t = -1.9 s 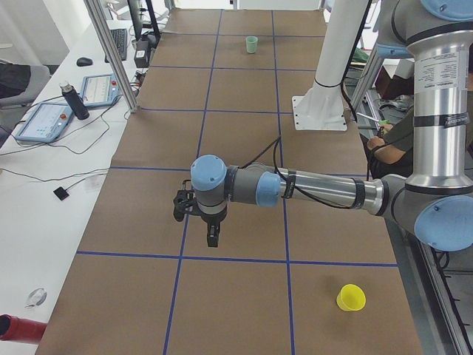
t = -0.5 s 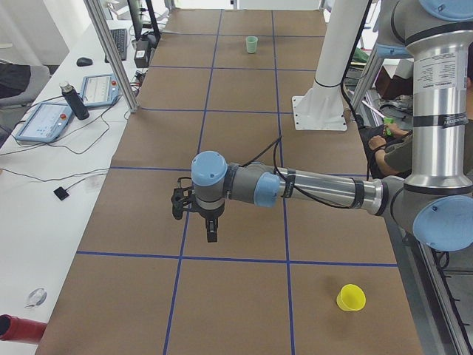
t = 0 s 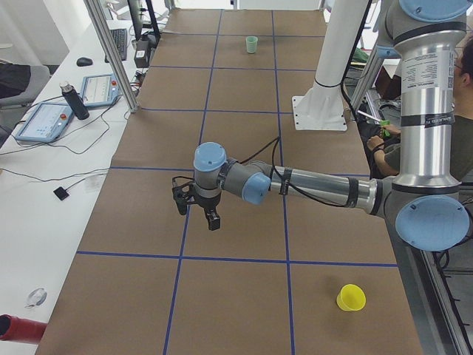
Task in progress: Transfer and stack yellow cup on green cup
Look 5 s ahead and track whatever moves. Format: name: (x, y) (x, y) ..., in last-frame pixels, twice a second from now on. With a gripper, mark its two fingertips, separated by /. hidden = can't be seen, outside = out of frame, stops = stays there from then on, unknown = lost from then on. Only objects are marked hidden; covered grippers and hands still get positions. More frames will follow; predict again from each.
robot's left gripper: (211, 228)/(203, 206) (209, 234)/(195, 217) (223, 247)/(204, 238) (252, 249)/(228, 249) (284, 264)/(260, 270) (307, 271)/(284, 279) (325, 272)/(303, 282) (337, 281)/(315, 292) (340, 285)/(319, 297) (346, 282)/(325, 295) (352, 286)/(332, 300)

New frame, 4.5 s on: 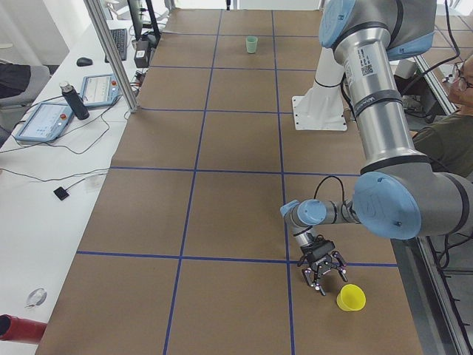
yellow cup: (351, 297) (352, 298) (353, 298) (353, 298) (354, 299) (355, 300) (356, 301) (358, 311) (360, 322) (362, 333) (358, 337)
robot's left gripper: (345, 282)/(325, 295) (352, 286)/(332, 299) (355, 285)/(335, 299) (360, 287)/(340, 300) (364, 292)/(343, 306) (364, 294)/(343, 308) (364, 298)/(345, 310) (365, 304)/(349, 315) (378, 317)/(359, 327) (375, 333)/(353, 340) (370, 340)/(346, 344)

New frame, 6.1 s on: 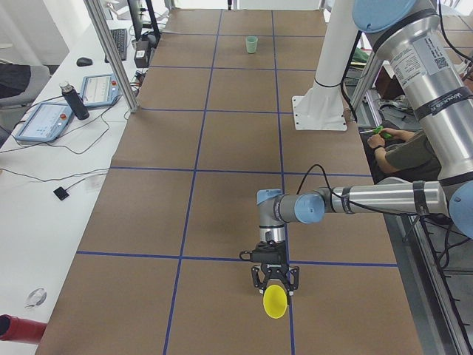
yellow cup: (275, 301) (236, 249) (197, 197) (160, 145) (171, 110) (182, 78) (195, 70) (205, 66) (210, 63) stops
robot's left gripper: (287, 303)/(266, 301) (236, 267)/(218, 262) (180, 214)/(169, 207) (163, 151)/(157, 144) (165, 113)/(165, 104) (181, 83)/(186, 74) (194, 73)/(201, 65) (200, 71)/(209, 65) (205, 65)/(214, 61) stops
robot's right gripper: (230, 15)/(229, 8) (230, 15)/(229, 7) (229, 13)/(227, 7) (225, 12)/(223, 6) (223, 14)/(220, 8) (218, 23)/(214, 18) (209, 35)/(205, 30) (199, 39)/(198, 35) (199, 44)/(198, 42) (197, 49)/(197, 46) (203, 54)/(202, 52)

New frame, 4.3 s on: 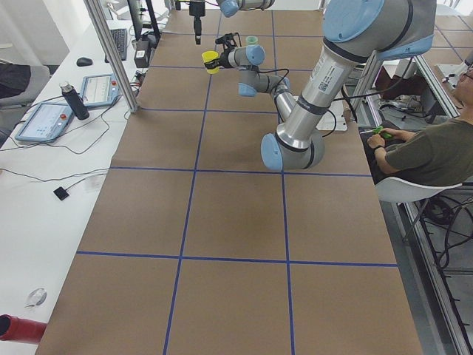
yellow cup: (211, 62) (212, 62) (212, 62) (212, 61) (212, 61) (212, 61) (212, 61) (213, 61) (214, 59) (209, 53) (205, 46)
robot's right gripper: (198, 47)/(198, 45) (200, 52)/(199, 50) (206, 57)/(205, 55) (208, 57)/(206, 56) (209, 57)/(207, 55) (210, 57)/(208, 56) (209, 58)/(208, 57) (210, 57)/(209, 57) (210, 56)/(210, 56) (210, 56)/(210, 56) (204, 44)/(204, 44)

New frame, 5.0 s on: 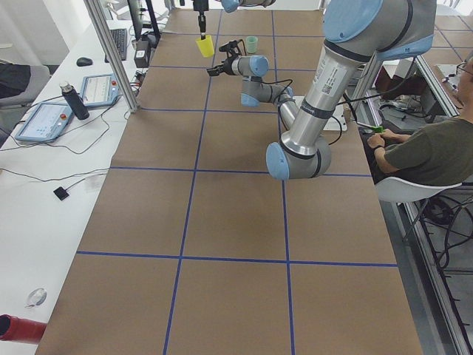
yellow cup: (205, 46) (219, 37) (233, 27) (244, 22) (245, 25) (246, 28) (248, 30) (249, 32) (250, 36) (251, 41) (251, 42)
robot's left gripper: (208, 70)/(221, 63) (195, 94)/(207, 85) (181, 125)/(189, 112) (166, 144)/(173, 131) (146, 157)/(157, 144) (139, 163)/(151, 149) (138, 162)/(151, 149) (138, 162)/(151, 148) (136, 160)/(149, 147) stops
robot's right gripper: (204, 44)/(204, 44) (212, 24)/(213, 24) (236, 20)/(236, 20) (242, 20)/(242, 20) (241, 25)/(241, 25) (246, 27)/(245, 27) (249, 28)/(249, 28) (248, 31)/(248, 31) stops

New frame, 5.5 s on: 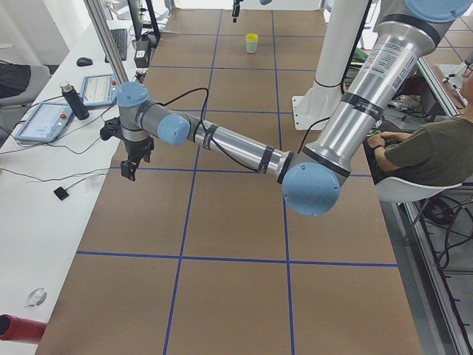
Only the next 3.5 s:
robot's left gripper: (133, 180)/(147, 163) (162, 232)/(173, 207) (182, 244)/(191, 218) (181, 247)/(189, 222) (182, 247)/(191, 221) (183, 248)/(192, 222) (184, 247)/(193, 221) (187, 247)/(196, 222)
robot's right gripper: (235, 27)/(234, 22) (225, 19)/(225, 13) stops

